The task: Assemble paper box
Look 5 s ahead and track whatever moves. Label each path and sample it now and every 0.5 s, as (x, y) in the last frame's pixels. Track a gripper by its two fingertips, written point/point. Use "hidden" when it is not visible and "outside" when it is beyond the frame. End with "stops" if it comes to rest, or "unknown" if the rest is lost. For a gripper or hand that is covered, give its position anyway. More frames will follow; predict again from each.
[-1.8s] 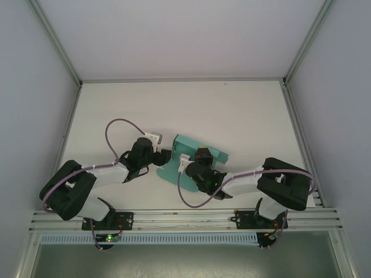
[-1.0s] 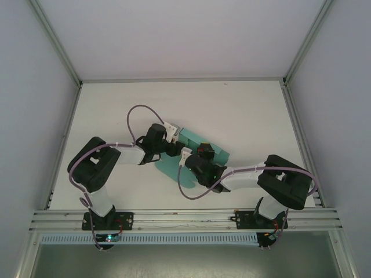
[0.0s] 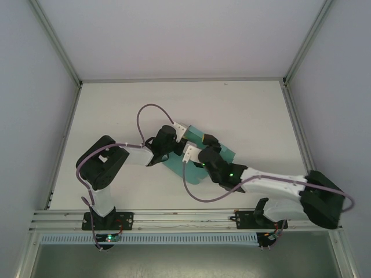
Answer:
teal paper box: (198, 154) (199, 161) (199, 164) (199, 159) (190, 164) (190, 163) (189, 160) (188, 156) (187, 153) (184, 149) (181, 147)
robot's left gripper: (186, 138)/(186, 138) (187, 144)/(188, 144) (187, 146)/(188, 146) (186, 142)/(188, 144) (187, 142)/(191, 145) (187, 141)/(191, 144) (188, 139)/(189, 140) (178, 135)/(179, 135) (181, 141)/(182, 141) (179, 137)/(180, 137) (175, 135)/(176, 134)
robot's right gripper: (197, 148)/(204, 136) (211, 124)/(226, 117) (199, 138)/(211, 131) (198, 134)/(207, 128) (192, 139)/(201, 133) (191, 140)/(199, 134) (196, 139)/(209, 131) (214, 137)/(230, 128) (208, 146)/(216, 140) (206, 140)/(206, 140) (205, 139)/(205, 139)

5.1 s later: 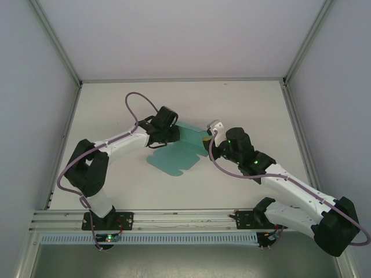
teal paper box: (180, 147) (175, 147) (175, 148) (177, 146) (175, 148) (173, 149) (172, 150) (170, 150) (169, 150) (171, 149) (173, 148)
robot's left gripper: (174, 134)/(176, 134) (164, 130)/(174, 130) (171, 127)/(178, 129) (171, 126)/(172, 126) (160, 132)/(161, 132) (159, 133)/(160, 133) stops
robot's right gripper: (204, 139)/(204, 139) (199, 139)/(199, 138) (198, 142)/(198, 142) (199, 143)/(204, 138) (206, 130)/(226, 119) (195, 136)/(212, 126) (201, 126)/(220, 116) (189, 135)/(205, 125) (181, 130)/(200, 123) (191, 131)/(213, 127) (209, 147)/(230, 143)

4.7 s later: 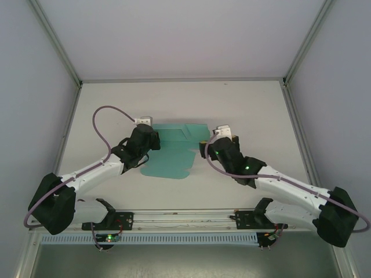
robot's right gripper: (204, 141)/(226, 137) (203, 146)/(223, 142) (194, 139)/(214, 135) (189, 137)/(210, 134) (194, 135)/(216, 132) (225, 125)/(245, 125) (199, 141)/(213, 134) (181, 145)/(190, 138) (179, 149)/(190, 139) (181, 149)/(191, 140) (193, 142)/(197, 140)

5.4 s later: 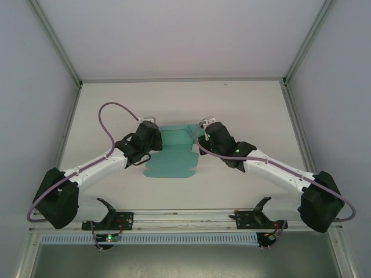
teal paper box: (173, 149) (175, 149) (177, 149) (174, 149) (173, 149) (173, 147) (176, 144) (180, 142) (182, 142) (182, 140) (184, 138)
robot's left gripper: (156, 136)/(157, 136) (160, 136)/(161, 136) (159, 137)/(159, 136) (158, 135)/(159, 135) (158, 135)/(159, 135) (156, 134)/(157, 134) (156, 133)/(157, 133) (160, 134)/(161, 134) (160, 134)/(161, 134) (161, 134)/(161, 134) (165, 131)/(165, 131)
robot's right gripper: (202, 136)/(202, 136) (205, 132)/(207, 131) (220, 129)/(238, 125) (211, 137)/(225, 134) (187, 146)/(197, 138) (183, 135)/(190, 131) (190, 126)/(191, 126) (194, 127)/(196, 126) (191, 127)/(197, 124) (193, 123)/(194, 123) (202, 121)/(202, 121)

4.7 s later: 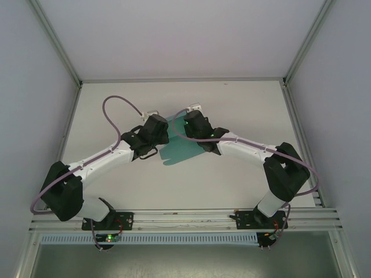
teal paper box: (181, 138) (185, 139) (185, 141) (180, 145) (175, 149) (175, 149) (177, 147) (181, 145) (184, 142) (186, 141) (184, 144)
robot's right gripper: (195, 120)/(196, 120) (202, 120)/(203, 120) (195, 123)/(204, 121) (184, 129)/(203, 118) (215, 128)/(233, 120) (196, 140)/(206, 132) (185, 134)/(196, 128) (193, 125)/(195, 124) (197, 127)/(201, 126) (202, 123)/(203, 122) (196, 127)/(205, 124)

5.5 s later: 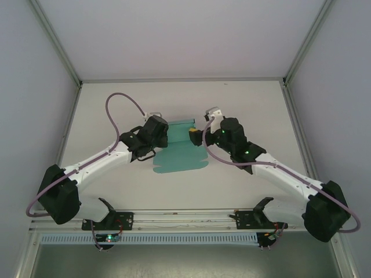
teal paper box: (179, 147) (177, 158) (181, 159) (184, 160) (185, 160) (184, 157) (181, 150) (179, 142) stops
robot's left gripper: (160, 134)/(161, 134) (172, 136)/(173, 136) (179, 149)/(179, 150) (177, 137)/(182, 149) (186, 123)/(197, 141) (120, 136)/(142, 134) (115, 148)/(136, 143) (110, 144)/(131, 137) (124, 138)/(145, 135) (152, 122)/(168, 133) (160, 130)/(165, 139)
robot's right gripper: (192, 128)/(210, 119) (231, 127)/(252, 129) (236, 137)/(257, 140) (232, 140)/(252, 143) (227, 143)/(246, 142) (185, 144)/(191, 128) (181, 147)/(181, 144) (196, 145)/(197, 145) (191, 151)/(199, 151) (195, 129)/(214, 119) (194, 133)/(200, 122)

